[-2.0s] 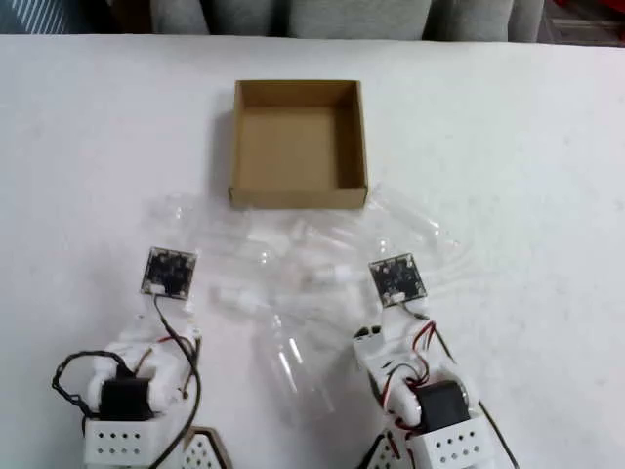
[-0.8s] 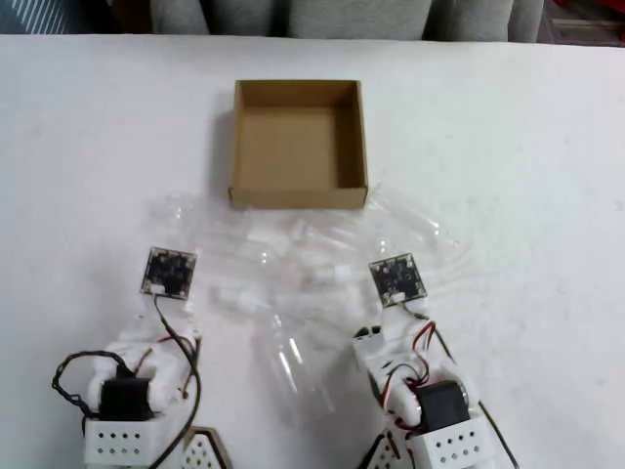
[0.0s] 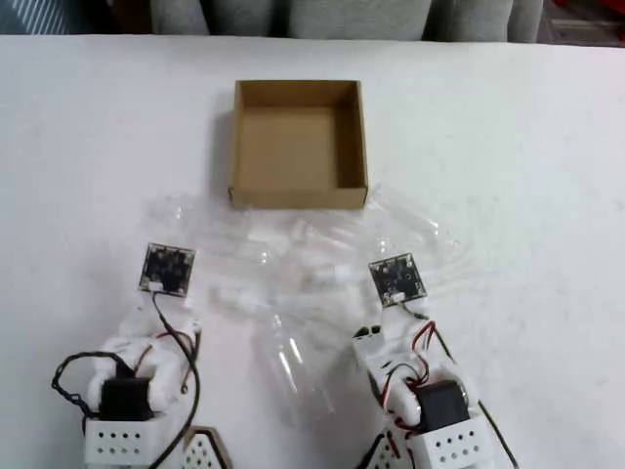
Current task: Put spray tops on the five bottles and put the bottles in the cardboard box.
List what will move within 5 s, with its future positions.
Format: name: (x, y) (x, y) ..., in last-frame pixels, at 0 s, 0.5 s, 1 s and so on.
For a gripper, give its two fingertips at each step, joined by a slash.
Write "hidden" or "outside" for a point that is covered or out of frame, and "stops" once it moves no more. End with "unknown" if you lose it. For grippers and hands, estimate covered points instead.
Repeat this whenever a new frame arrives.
clear plastic bottle: (237, 255) (237, 255) (237, 255) (237, 255) (237, 255) (237, 255) (237, 255) (239, 256) (248, 259) (234, 258) (196, 287)
left gripper: (164, 289)/(172, 291) (179, 259)/(186, 265) (215, 259)/(219, 266) (215, 261)/(217, 286) (219, 256)/(218, 296) (234, 235)/(233, 275) (243, 238)/(242, 283) (249, 240)/(249, 283) (261, 241)/(267, 278) (240, 234)/(259, 262) (192, 264)/(224, 281)
right gripper: (364, 329)/(375, 326) (387, 309)/(398, 309) (408, 300)/(421, 302) (409, 301)/(421, 302) (409, 301)/(421, 303) (408, 303)/(420, 303) (408, 303)/(419, 303) (408, 303)/(419, 303) (408, 303)/(419, 303) (408, 303)/(419, 303) (421, 309)/(432, 309)

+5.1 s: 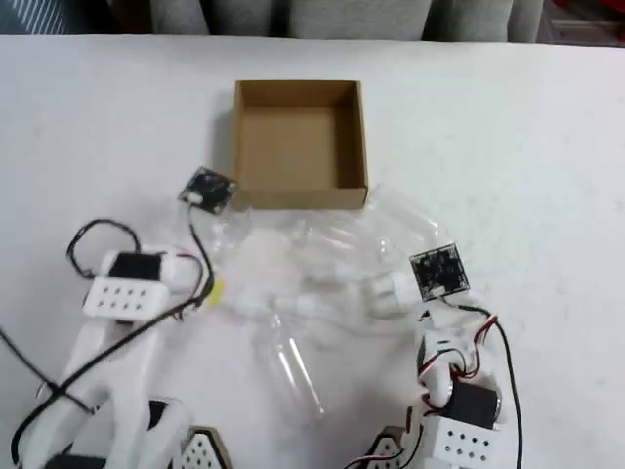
clear plastic bottle: (187, 298) (164, 289) (127, 271) (120, 266) (117, 264) (117, 264) (117, 263) (118, 263) (126, 252) (137, 237) (228, 213)
white spray top: (246, 301) (246, 301) (246, 301) (246, 301) (246, 301) (245, 300) (252, 286) (265, 263) hidden hidden hidden
left gripper: (182, 276)/(216, 290) (152, 270)/(188, 274) (111, 252)/(147, 249) (104, 244)/(139, 239) (102, 240)/(136, 235) (101, 240)/(135, 235) (102, 240)/(136, 236) (103, 239)/(137, 236) (112, 225)/(146, 225) (122, 208)/(156, 210) (217, 189)/(261, 201)
right gripper: (426, 312)/(436, 312) (416, 289)/(432, 285) (307, 287)/(326, 264) (256, 301)/(275, 274) (227, 311)/(248, 283) (225, 313)/(242, 289) (235, 297)/(249, 276) (248, 273)/(261, 252) (309, 241)/(325, 224) (383, 207)/(402, 195) (422, 177)/(449, 176)

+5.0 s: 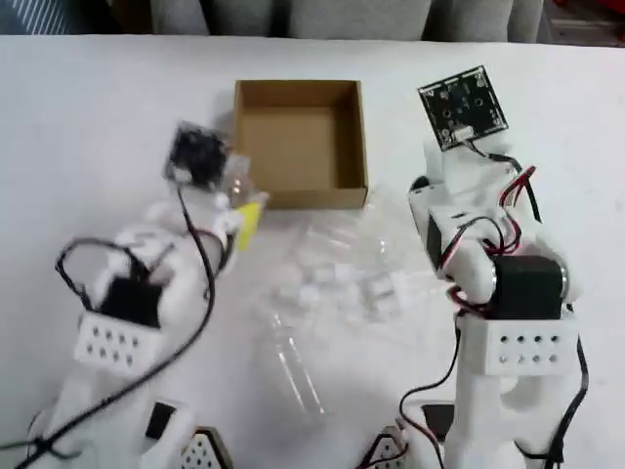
clear plastic bottle: (228, 213) (237, 217) (239, 235) stops
white spray top: hidden (393, 115) (267, 63) (267, 90) (268, 100) (251, 128) (251, 165) (255, 181) (253, 184) stops
left gripper: (217, 189)/(261, 201) (217, 191)/(270, 204) (227, 209)/(279, 223) (224, 208)/(276, 224) stops
right gripper: (422, 177)/(449, 176) (377, 94)/(412, 89) (241, 56)/(290, 40) (244, 86)/(283, 66) (244, 97)/(283, 77) (229, 127)/(265, 107) (229, 153)/(269, 131) (244, 147)/(279, 129) (262, 127)/(283, 117) (268, 124)/(280, 120) (261, 135)/(272, 131)

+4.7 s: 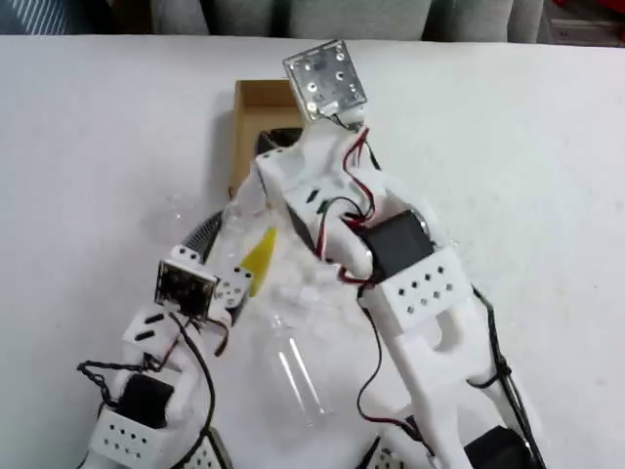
clear plastic bottle: (236, 238) (236, 238) (236, 238) (236, 239) (236, 239) (236, 239) (236, 239) (236, 239) (236, 239) (234, 227) (220, 200)
white spray top: (254, 187) (254, 187) (252, 186) (251, 186) (251, 187) (250, 188) (251, 188) (253, 188) (254, 188) (246, 174) (220, 150)
left gripper: (224, 210)/(275, 227) (224, 210)/(275, 226) (224, 210)/(275, 226) (224, 210)/(275, 226) (224, 211)/(275, 227) (224, 211)/(274, 228) (224, 211)/(275, 228) (224, 211)/(275, 228) (224, 211)/(275, 228) (217, 195)/(274, 209) (197, 161)/(263, 180)
right gripper: (262, 134)/(273, 130) (260, 136)/(271, 132) (298, 152)/(310, 149) (277, 143)/(289, 139) (257, 134)/(269, 129) (236, 124)/(248, 119) (239, 129)/(250, 124) (241, 135)/(253, 129) (273, 148)/(286, 142) (369, 227)/(381, 224) (390, 258)/(401, 257)

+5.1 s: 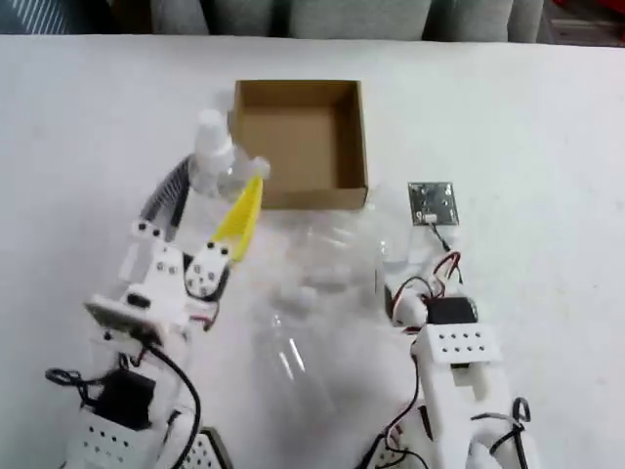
clear plastic bottle: (217, 193) (232, 152) (244, 114) (245, 89) (248, 69) (262, 78) (268, 85) (266, 87) (263, 98) (263, 107) (263, 110)
white spray top: (214, 146) (231, 97) (242, 54) (232, 29) (226, 11) (244, 22) (252, 29) (251, 32) (250, 45) (259, 55) (263, 61)
left gripper: (192, 153)/(261, 174) (207, 114)/(274, 130) (218, 78)/(283, 90) (216, 60)/(275, 61) (218, 44)/(271, 37) (237, 51)/(285, 49) (245, 60)/(290, 60) (244, 62)/(288, 62) (240, 74)/(283, 74) (244, 78)/(291, 81) (243, 81)/(294, 87)

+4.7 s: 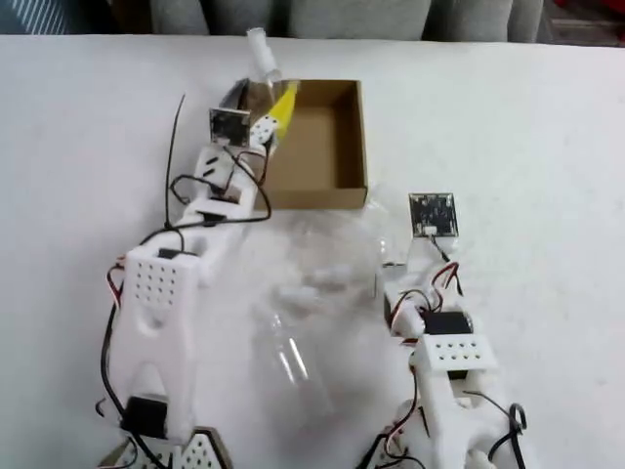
clear plastic bottle: (200, 219) (200, 219) (200, 219) (200, 219) (200, 219) (200, 219) (200, 219) (200, 219) (199, 222) (197, 227) (195, 242)
left gripper: (246, 78)/(296, 83) (240, 83)/(292, 90) (234, 89)/(289, 97) (228, 94)/(285, 104) (216, 117)/(284, 125) (186, 164)/(256, 162) (149, 211)/(193, 167) (160, 224)/(199, 185) (167, 229)/(200, 193) (174, 234)/(202, 201) (172, 235)/(202, 210)

